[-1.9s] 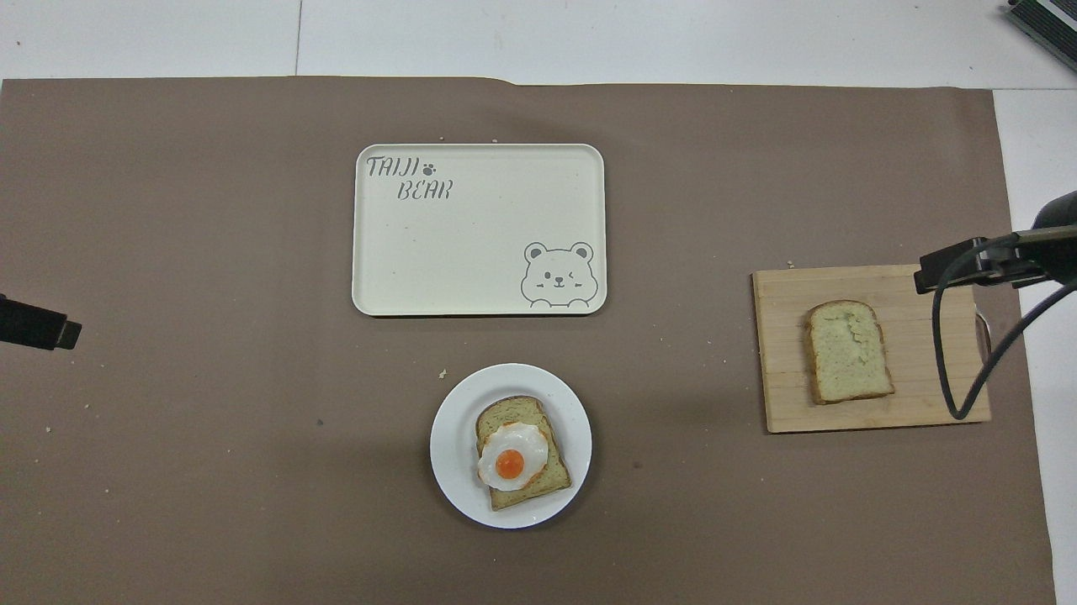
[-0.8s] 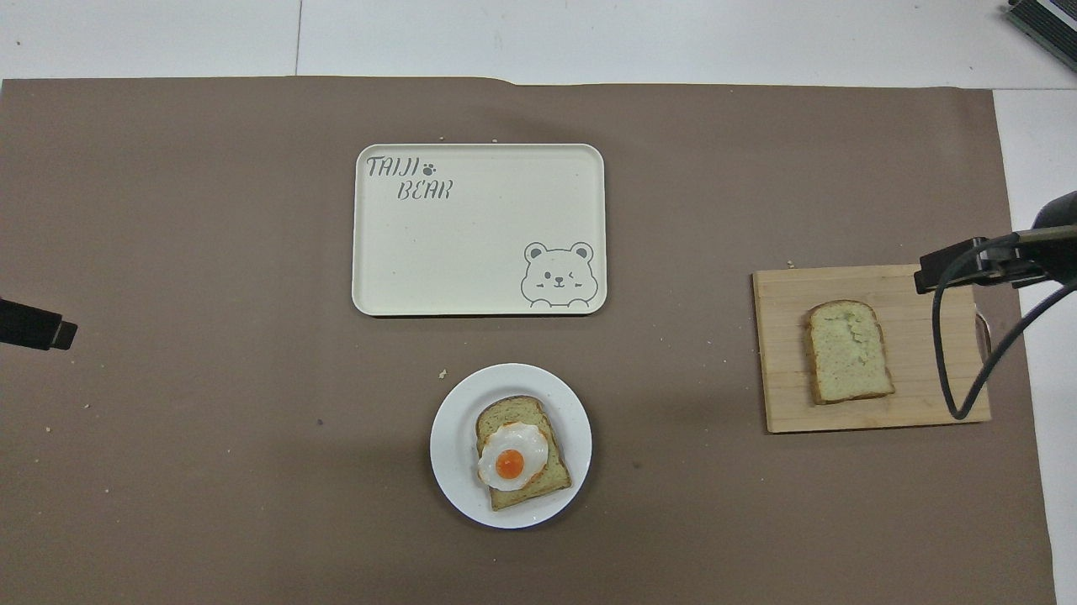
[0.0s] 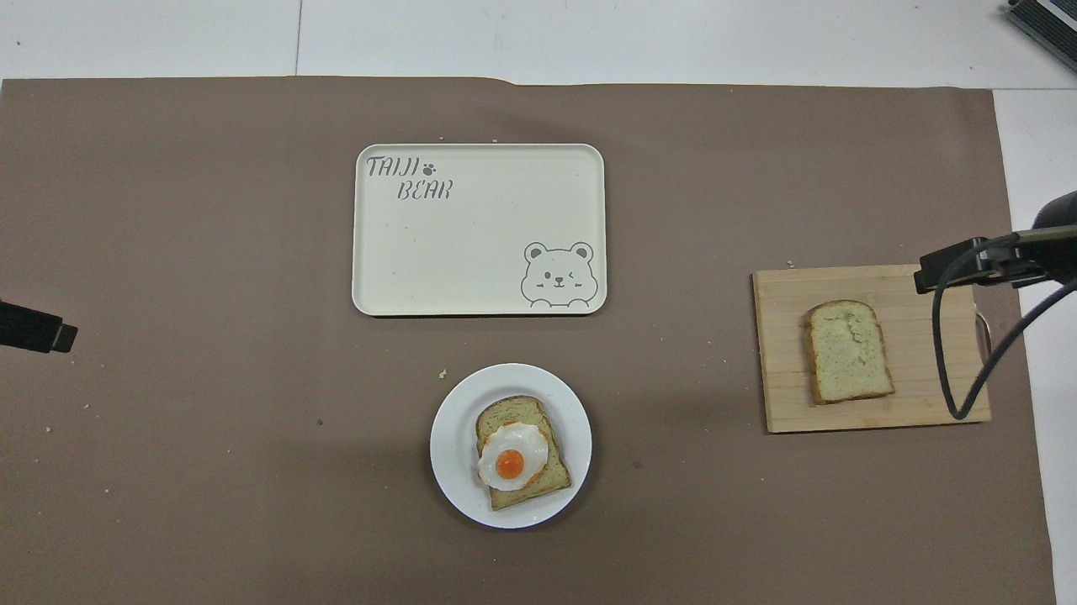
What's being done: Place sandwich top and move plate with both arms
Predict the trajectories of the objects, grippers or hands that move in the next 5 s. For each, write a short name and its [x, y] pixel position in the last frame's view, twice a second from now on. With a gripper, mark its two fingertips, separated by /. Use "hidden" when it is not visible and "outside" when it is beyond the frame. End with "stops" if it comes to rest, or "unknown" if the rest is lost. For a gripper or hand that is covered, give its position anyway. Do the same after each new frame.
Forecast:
robot's left gripper: [57, 333]/outside [57, 337]/outside [56, 338]/outside [56, 338]/outside [56, 338]/outside [56, 338]/outside [56, 347]/outside [56, 347]/outside [64, 347]/outside [99, 356]/[8, 331] [153, 396]/[78, 370]
robot's right gripper: [1012, 277]/[922, 282] [1012, 277]/[922, 282] [1012, 277]/[922, 282] [1012, 277]/[922, 282] [1018, 267]/[934, 277] [961, 298]/[891, 307] [945, 313]/[885, 322] [909, 327]/[861, 334] [882, 342]/[860, 345] [876, 348]/[868, 350] [867, 341]/[862, 341]

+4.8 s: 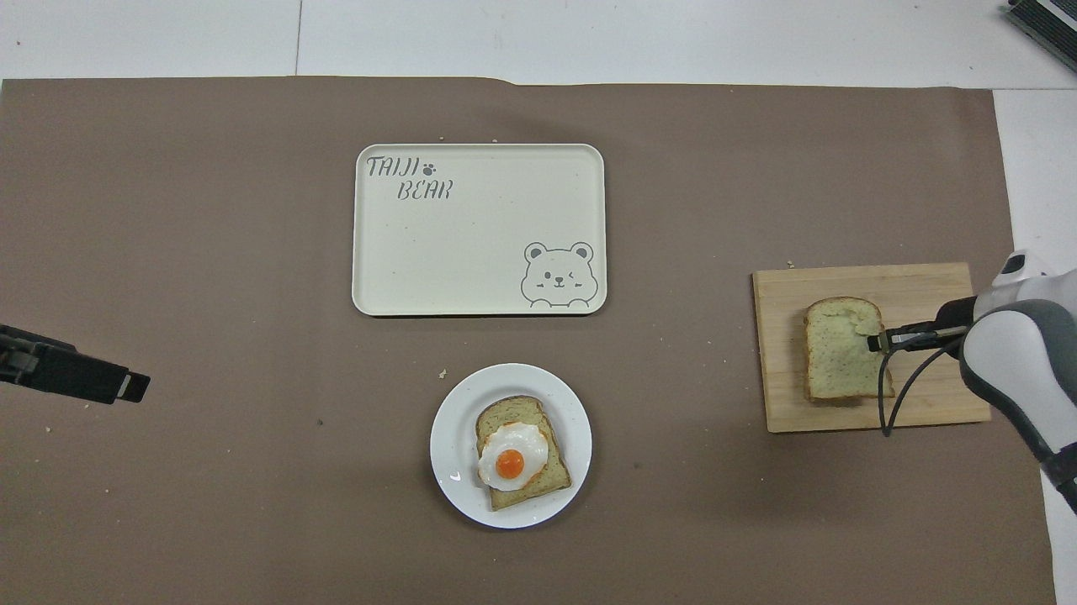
plain bread slice: [846, 348] [806, 354] [703, 367] [610, 399] [527, 433] [512, 453] stops
robot's left gripper: [131, 382]/[50, 357] [200, 397]/[134, 375] [224, 411]/[163, 393] [139, 375]/[55, 353] [70, 328]/outside [61, 330]/outside [61, 330]/outside [77, 339]/outside [181, 357]/[112, 339] [282, 398]/[233, 391] [346, 438]/[309, 430]
robot's right gripper: [876, 344]/[871, 344] [838, 347]/[834, 347] [724, 356]/[719, 357] [610, 372]/[605, 374] [555, 416]/[550, 418] [548, 430]/[534, 437] [610, 376]/[558, 394] [693, 299]/[638, 312] [830, 249]/[764, 270] [984, 263]/[898, 266] [1012, 295]/[921, 285]

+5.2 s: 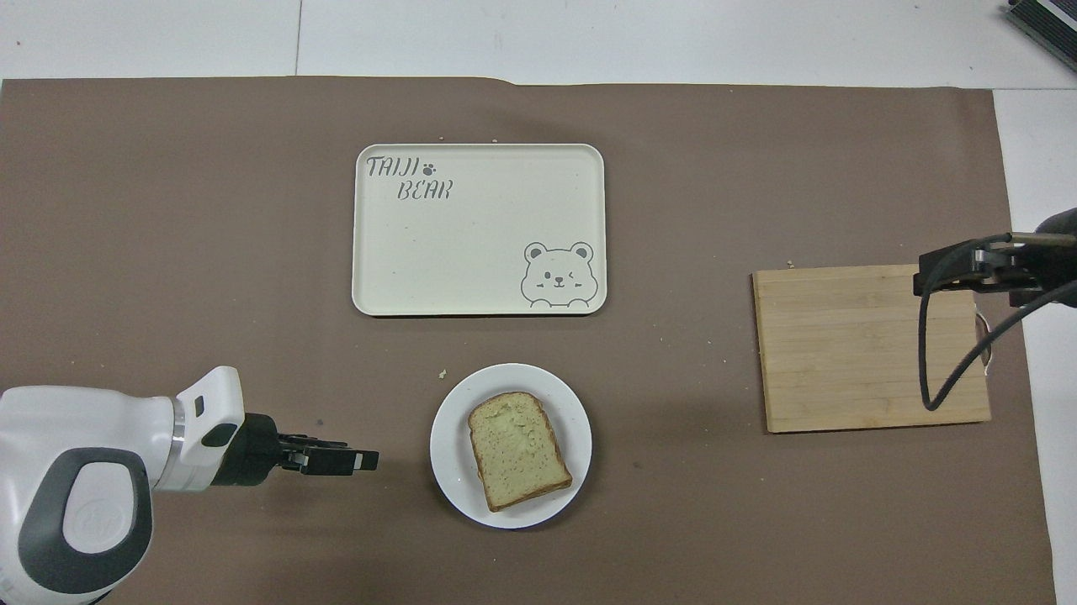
plain bread slice: [517, 450] [517, 450] [517, 450] [518, 450] [524, 455] [520, 448] [480, 394] [448, 319] [448, 233] [468, 216] [487, 224]
round white plate: [512, 445] [512, 445] [512, 445] [512, 445] [516, 447] [510, 442] [470, 389] [439, 315] [439, 231] [458, 216] [477, 224]
egg-topped bread slice: [522, 452] [522, 452] [522, 452] [522, 452] [526, 456] [521, 450] [482, 398] [451, 325] [452, 241] [472, 225] [490, 232]
robot's left gripper: [370, 456]/[338, 446] [432, 461]/[409, 454] [447, 458]/[425, 453] [461, 465]/[442, 461] [455, 465]/[451, 464] [449, 460]/[447, 460] [395, 413]/[394, 413] [372, 334]/[371, 336] [380, 253]/[380, 255] [411, 250]/[411, 251] [431, 258]/[430, 259]

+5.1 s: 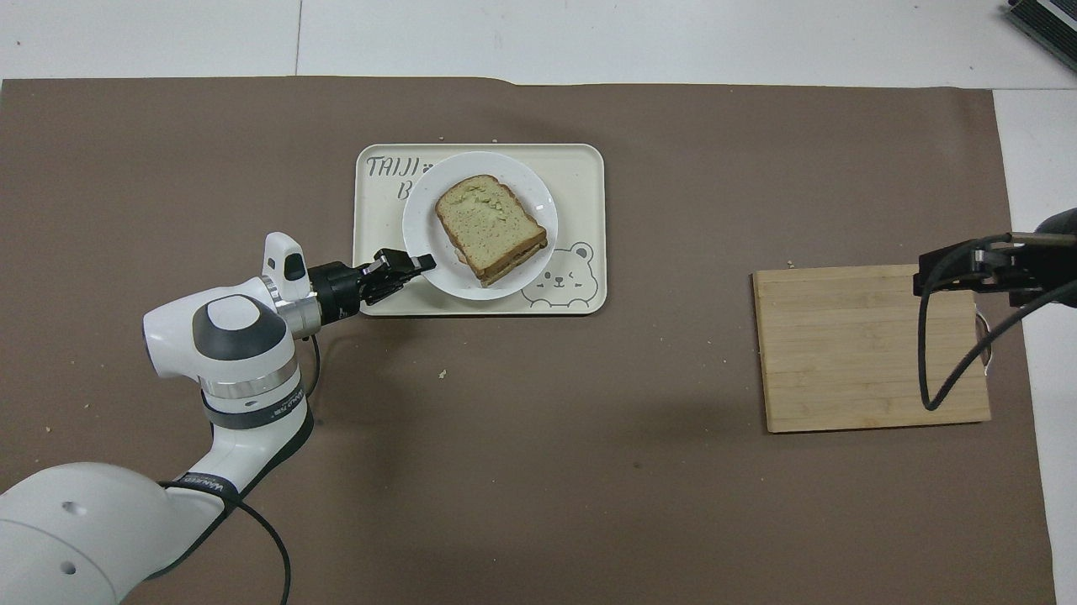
robot's left gripper: [430, 258]/[429, 259] [423, 245]/[414, 254] [404, 226]/[379, 239] [389, 223]/[353, 234] [349, 215]/[305, 218] [266, 225]/[208, 212] [137, 262]/[53, 232] [89, 266]/outside [41, 252]/outside [88, 293]/outside [78, 300]/outside

